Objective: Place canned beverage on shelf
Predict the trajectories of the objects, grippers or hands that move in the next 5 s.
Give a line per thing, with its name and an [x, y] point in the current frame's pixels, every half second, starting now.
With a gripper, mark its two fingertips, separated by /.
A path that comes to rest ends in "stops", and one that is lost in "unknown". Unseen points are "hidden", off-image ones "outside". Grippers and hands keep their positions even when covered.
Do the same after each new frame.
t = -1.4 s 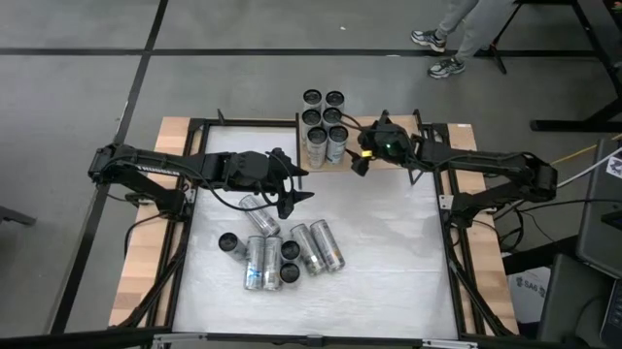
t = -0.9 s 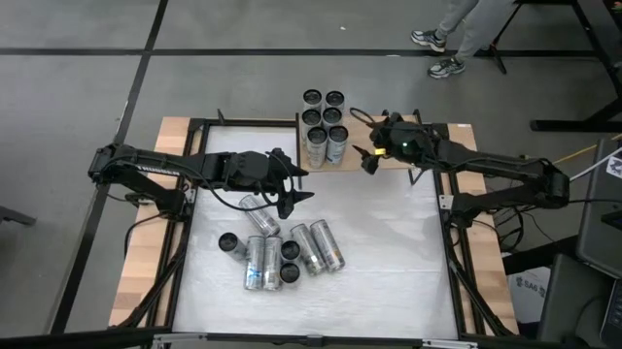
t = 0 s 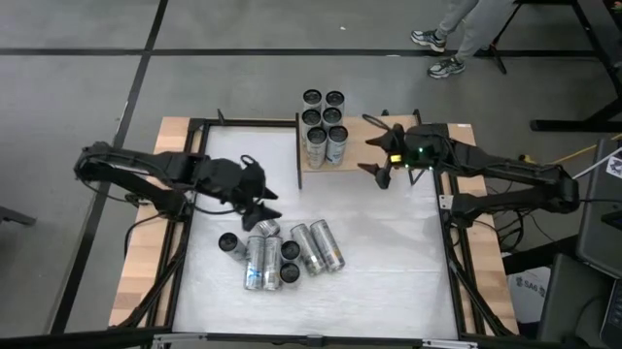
silver beverage can with black lid: [232, 246] [232, 246] [232, 246] [232, 246] [232, 246] [232, 246] [233, 246] [234, 243] [243, 217] [262, 199] [290, 195]
silver beverage can with blue band: [255, 263] [255, 263] [255, 263] [255, 263] [255, 263] [255, 263] [255, 263] [256, 263] [250, 263] [242, 262] [232, 262]
robot's left gripper: [279, 198]/[282, 215] [251, 220]/[252, 239] [224, 225]/[224, 246] [223, 227]/[221, 249] [228, 233]/[227, 253] [231, 235]/[230, 255] [231, 236]/[233, 251] [230, 231]/[232, 246] [237, 207]/[240, 222] [250, 184]/[255, 199] [287, 183]/[292, 198]
robot's right gripper: [357, 165]/[365, 145] [350, 192]/[358, 171] [338, 217]/[345, 195] [332, 223]/[339, 200] [332, 223]/[339, 200] [332, 223]/[339, 200] [332, 223]/[339, 200] [336, 225]/[342, 202] stops

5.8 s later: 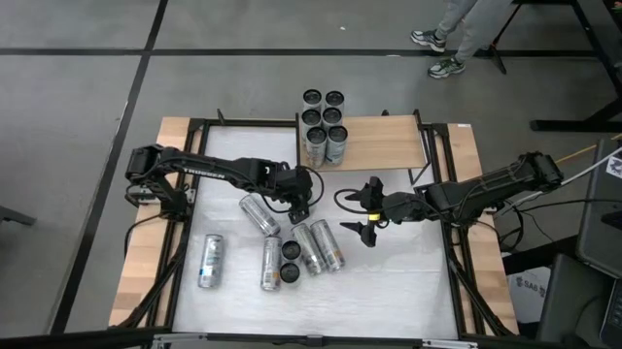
silver beverage can with blue band: [211, 261] [207, 261] [203, 261] [203, 261] [206, 261] [208, 261] [205, 261] [199, 261] stops
robot's left gripper: [301, 189]/[307, 204] [302, 189]/[310, 205] [303, 190]/[311, 205] [302, 183]/[309, 199] [279, 168]/[285, 186] [246, 157]/[248, 178] [237, 167]/[239, 187] [246, 174]/[249, 194] stops
robot's right gripper: [340, 222]/[345, 199] [340, 222]/[345, 199] [340, 222]/[345, 199] [335, 218]/[341, 195] [325, 204]/[332, 179] [300, 192]/[309, 168] [295, 201]/[304, 178] [296, 204]/[304, 181] [298, 206]/[306, 184] [297, 208]/[305, 186] [298, 207]/[304, 190]

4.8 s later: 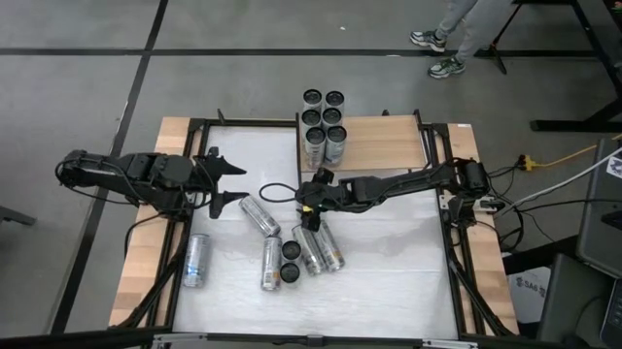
silver beverage can with black lid: [304, 204] [311, 204] [330, 202] [356, 185] [369, 142] [363, 117] [360, 115] stops
robot's right gripper: [297, 208]/[305, 187] [300, 210]/[305, 195] [323, 206]/[326, 190] [352, 183]/[356, 166] [365, 145]/[370, 128] [360, 118]/[365, 103] [356, 113]/[361, 98] stops

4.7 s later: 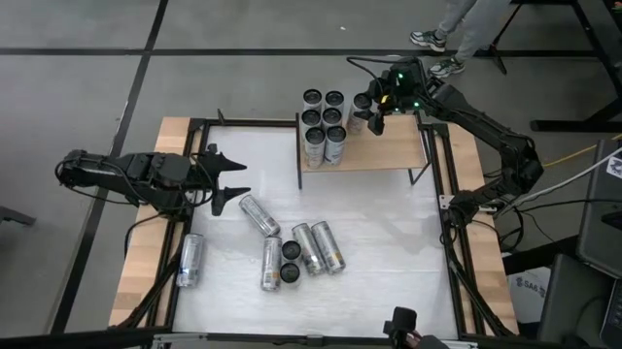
robot's left gripper: [248, 169]/[251, 188] [248, 169]/[251, 188] [248, 169]/[251, 188] [248, 169]/[251, 188] [248, 169]/[251, 188] [248, 169]/[251, 188] [248, 177]/[252, 190] [251, 196]/[254, 205] [260, 211]/[269, 218] [236, 217]/[252, 219] [241, 218]/[258, 212]
robot's right gripper: [355, 113]/[361, 96] [355, 113]/[360, 97] [355, 113]/[360, 97] [354, 113]/[361, 92] [353, 114]/[360, 93] [357, 110]/[363, 88] [356, 105]/[362, 81] [344, 161]/[340, 134] [341, 207]/[336, 177] [342, 222]/[338, 194] [339, 219]/[337, 190]

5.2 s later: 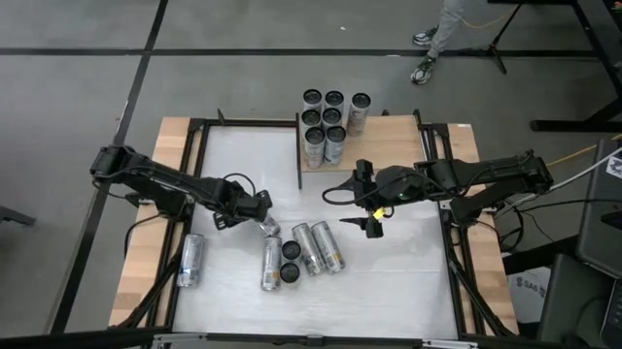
silver beverage can with black lid: [260, 215] [265, 213] [268, 212] [280, 207] [291, 202] [300, 202] [306, 210] [311, 218] stops
robot's left gripper: [245, 218]/[261, 210] [253, 217]/[268, 209] [258, 213]/[270, 209] [279, 193]/[291, 193] [292, 187]/[302, 191] [306, 194]/[313, 200] [317, 201]/[318, 214] [318, 212]/[316, 225] stops
robot's right gripper: [339, 218]/[336, 190] [339, 219]/[336, 190] [341, 219]/[337, 190] [345, 220]/[341, 192] [347, 220]/[343, 192] [348, 220]/[343, 192] [338, 214]/[333, 183] [333, 215]/[319, 186] [322, 221]/[306, 195] [323, 227]/[305, 202] [323, 227]/[305, 203]

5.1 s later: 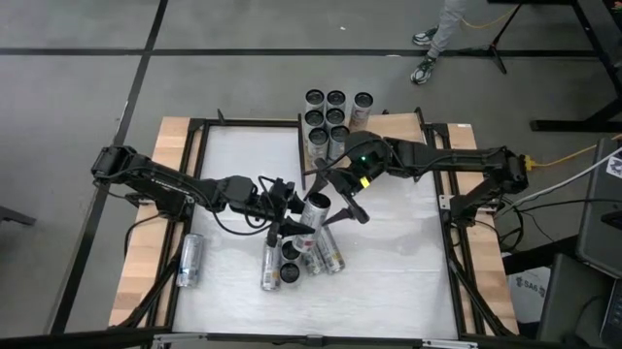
silver beverage can with black lid: [311, 222] [312, 222] [313, 218] [312, 209] [315, 201] [318, 198] [343, 194] [369, 189] hidden hidden hidden
robot's left gripper: [318, 213]/[315, 226] [319, 211]/[315, 229] [318, 207]/[316, 224] [317, 202]/[318, 218] [315, 196]/[318, 211] [314, 192]/[318, 209] [309, 192]/[315, 211] stops
robot's right gripper: [322, 226]/[306, 203] [320, 223]/[308, 206] [319, 221]/[307, 204] [316, 215]/[308, 197] [321, 201]/[317, 182] [322, 202]/[318, 184] [343, 199]/[344, 182] [367, 196]/[377, 184] [366, 201]/[382, 194] [361, 211]/[376, 204] [360, 212]/[376, 205]

